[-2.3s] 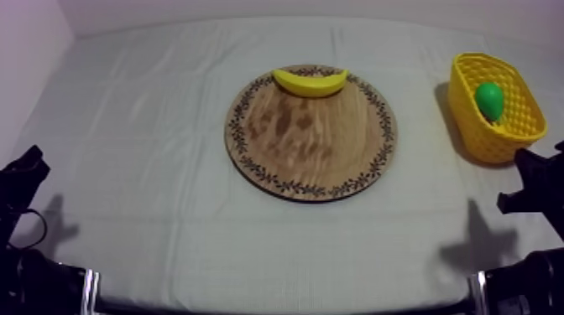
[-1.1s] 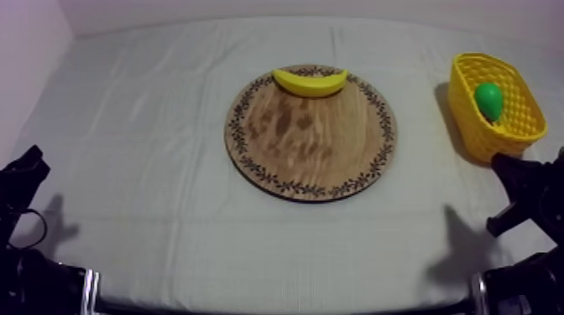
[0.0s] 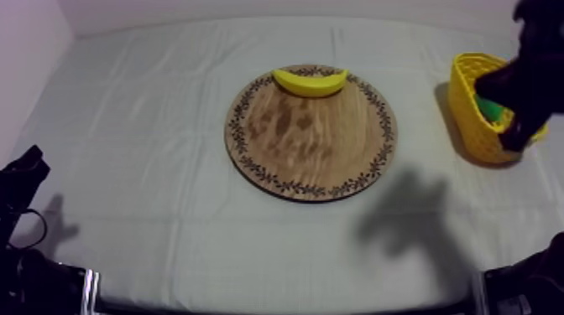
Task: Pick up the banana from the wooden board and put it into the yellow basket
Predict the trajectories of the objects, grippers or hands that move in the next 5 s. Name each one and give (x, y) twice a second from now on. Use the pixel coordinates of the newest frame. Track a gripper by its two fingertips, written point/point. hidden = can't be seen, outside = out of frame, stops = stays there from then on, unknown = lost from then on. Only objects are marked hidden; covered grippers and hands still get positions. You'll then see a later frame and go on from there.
yellow banana: (310, 84) (310, 84) (310, 84) (310, 84) (310, 84) (310, 84) (310, 84) (310, 84) (311, 77) (319, 51) (327, 24)
robot's right gripper: (463, 98)/(463, 98) (412, 34)/(412, 34) (340, 11)/(340, 10) (315, 28)/(322, 13) (308, 53)/(328, 8) (296, 88)/(314, 46) (294, 110)/(308, 71) (294, 118)/(307, 81) (295, 109)/(301, 93) (297, 91)/(304, 75) (308, 38)/(316, 19)

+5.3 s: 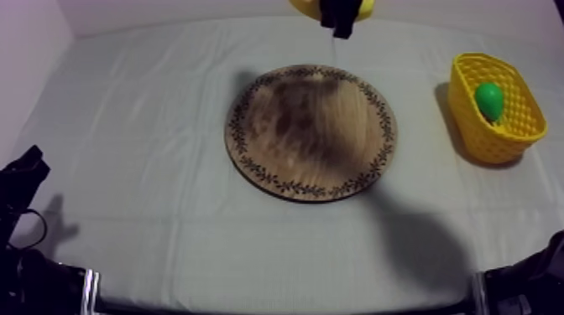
yellow banana: (331, 8) (412, 18) (479, 37) (525, 61) (519, 82) (503, 102) (491, 109) stops
robot's right gripper: (315, 39)/(323, 20) (368, 35)/(381, 19) (467, 58)/(483, 49) (493, 64)/(510, 60) (482, 90)/(500, 88) (466, 109)/(490, 108) (459, 102)/(499, 102) (486, 89)/(528, 88) (530, 96)/(557, 97) (560, 101)/(561, 101) (537, 128)/(538, 128)

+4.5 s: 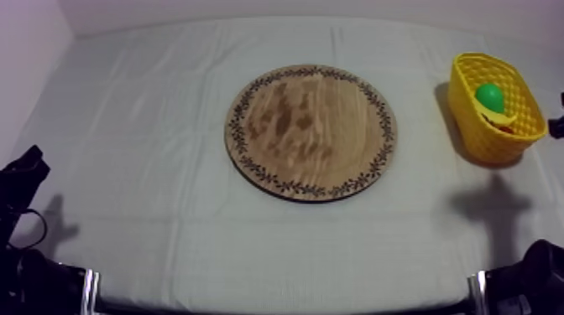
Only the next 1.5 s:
robot's right gripper: (560, 101)/(561, 101) (537, 128)/(538, 128) (516, 151)/(517, 151) (515, 153)/(515, 153)

